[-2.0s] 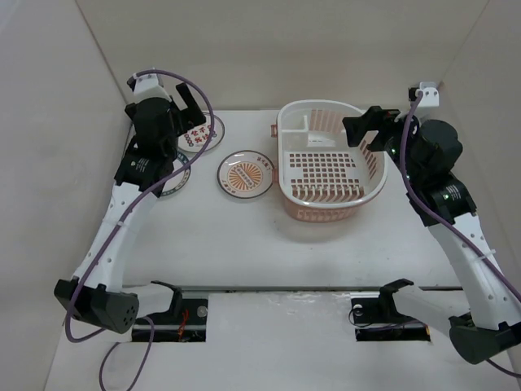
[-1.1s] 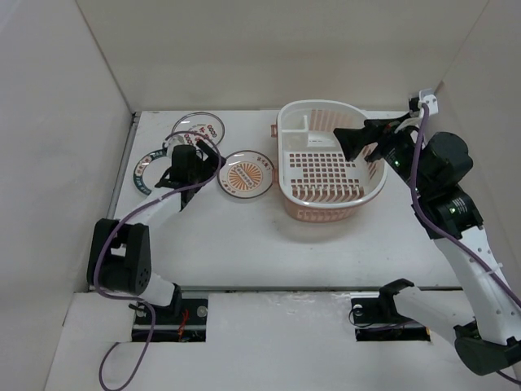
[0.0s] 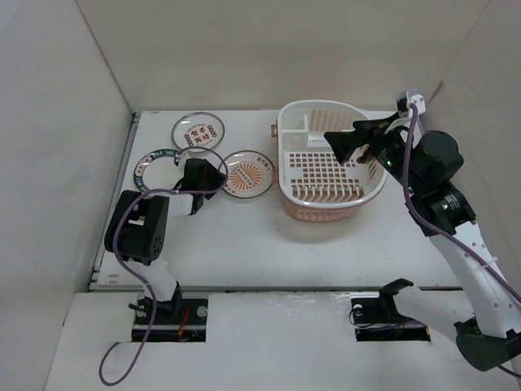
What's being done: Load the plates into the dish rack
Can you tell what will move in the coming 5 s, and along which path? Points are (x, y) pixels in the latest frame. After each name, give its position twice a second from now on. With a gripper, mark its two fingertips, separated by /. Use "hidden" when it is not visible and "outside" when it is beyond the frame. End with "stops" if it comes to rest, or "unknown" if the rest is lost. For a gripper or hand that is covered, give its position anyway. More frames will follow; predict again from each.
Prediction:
orange sunburst plate: (246, 174) (248, 171) (236, 153) (250, 135) (264, 150) (315, 104) (329, 138) (325, 149) (324, 160) hidden hidden
robot's left gripper: (219, 185)/(226, 177) (227, 177)/(228, 176) (212, 159)/(213, 158) (218, 137)/(219, 137) (231, 145)/(233, 145) (210, 143)/(233, 137) (202, 152)/(226, 138) (201, 152)/(225, 139) stops
robot's right gripper: (326, 132)/(352, 122) (323, 134)/(349, 124) (310, 136)/(335, 126) (286, 133)/(305, 122) (285, 139)/(285, 139) (334, 111)/(335, 111) (350, 137)/(351, 137) (344, 146)/(345, 146) (340, 158)/(341, 158) (337, 164)/(338, 165) (334, 168)/(335, 168)

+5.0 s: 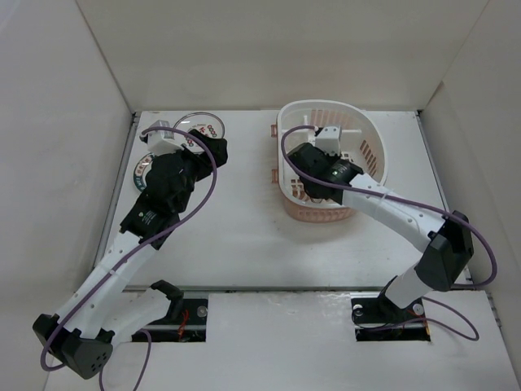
green-rimmed plate: (162, 172) (162, 172) (162, 172) (162, 172) (162, 172) (162, 172) (162, 172) (162, 172) (164, 168) (174, 162) (206, 145)
robot's left gripper: (199, 154)/(224, 140) (198, 155)/(224, 141) (197, 156)/(222, 141) (195, 157)/(221, 141) (192, 177)/(213, 156) (175, 204)/(184, 179) (166, 203)/(170, 181) (162, 199)/(164, 182) (165, 190)/(165, 188) (165, 187)/(165, 186) (190, 169)/(190, 168)
robot's right gripper: (334, 169)/(334, 169) (329, 171)/(329, 171) (323, 173)/(329, 173) (312, 174)/(338, 174) (303, 160)/(338, 160) (264, 172)/(293, 155) (257, 183)/(283, 161) (258, 189)/(283, 164) (263, 191)/(288, 165) (268, 186)/(295, 161) (249, 152)/(274, 135)

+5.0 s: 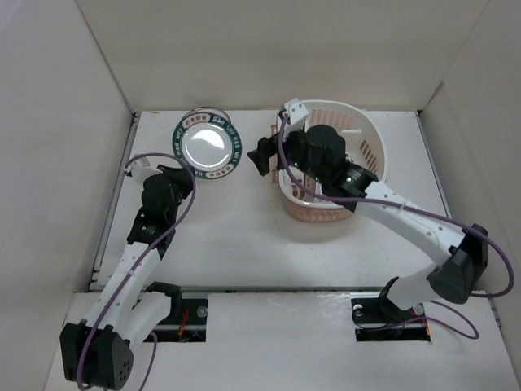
green-rimmed plate: (207, 145) (243, 135) (249, 140) (246, 141) (251, 142) (259, 141) (352, 118) (349, 137) (343, 151) (339, 156) hidden
robot's left gripper: (190, 169)/(190, 168) (216, 154)/(217, 154) (220, 157)/(221, 157) (217, 159)/(217, 159) (222, 156)/(222, 156) (210, 156)/(225, 151) (210, 155)/(224, 149) (210, 158)/(225, 152) (202, 155)/(220, 147) stops
robot's right gripper: (249, 152)/(274, 135) (250, 143)/(265, 123) (262, 136)/(269, 126) (280, 125)/(295, 110) (275, 135)/(280, 129) (288, 135)/(288, 134) (373, 135)/(374, 135) (368, 151)/(369, 151) (358, 159)/(359, 159) (352, 167)/(352, 167) (351, 169)/(351, 169)

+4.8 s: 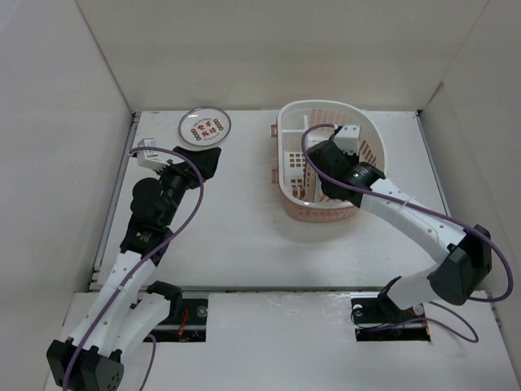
robot's left gripper: (200, 157)/(218, 147) (200, 157)/(219, 147) (200, 157)/(218, 148) (199, 157)/(218, 148) (200, 158)/(219, 148) (200, 157)/(218, 148) (200, 157)/(218, 148) (196, 160)/(215, 145) (184, 168)/(195, 148) (193, 150)/(199, 130) (190, 143)/(194, 130)
robot's right gripper: (351, 168)/(351, 168) (349, 172)/(349, 172) (347, 174)/(347, 174) (344, 176)/(345, 176) (339, 178)/(343, 178) (333, 180)/(348, 180) (332, 176)/(352, 177) (317, 165)/(350, 162) (282, 185)/(311, 165) stops

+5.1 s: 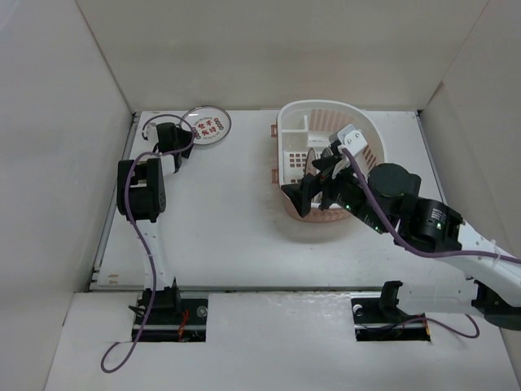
plate with red characters: (205, 125) (205, 125) (208, 137) (224, 122) (261, 133) (267, 141) (358, 126) (360, 152) (357, 161) (349, 168) (345, 172)
robot's left gripper: (192, 144)/(194, 134) (194, 143)/(194, 141) (194, 151)/(195, 150) (200, 138)/(200, 138) (229, 139)/(229, 139) (222, 139)/(236, 136) (234, 149)/(250, 145) (238, 153)/(255, 149) stops
robot's right gripper: (283, 183)/(311, 161) (285, 183)/(314, 160) (283, 172)/(314, 152) (276, 123)/(302, 111) (272, 117)/(290, 103) (285, 121)/(286, 121) (400, 113)/(401, 113) (376, 142)/(377, 142) (373, 148)/(374, 148) (363, 154)/(364, 154) (359, 159)/(360, 159)

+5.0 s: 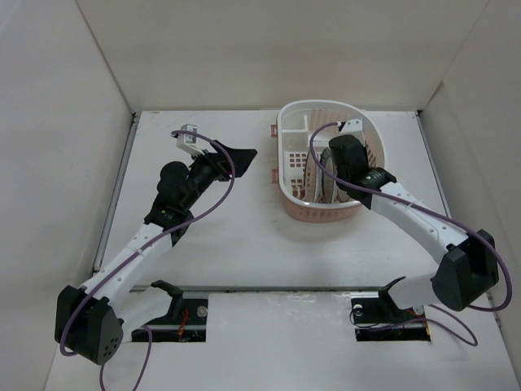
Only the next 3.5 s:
robot's left gripper: (237, 153)/(255, 150) (237, 154)/(255, 150) (236, 154)/(255, 151) (236, 155)/(255, 152) (236, 155)/(255, 152) (233, 156)/(253, 151) (198, 145)/(226, 133) (162, 175)/(190, 166)
robot's right gripper: (359, 159)/(360, 159) (359, 161)/(360, 160) (354, 163)/(357, 163) (349, 165)/(359, 165) (348, 165)/(365, 164) (341, 153)/(375, 152) (377, 172)/(411, 171) (399, 201)/(433, 198)

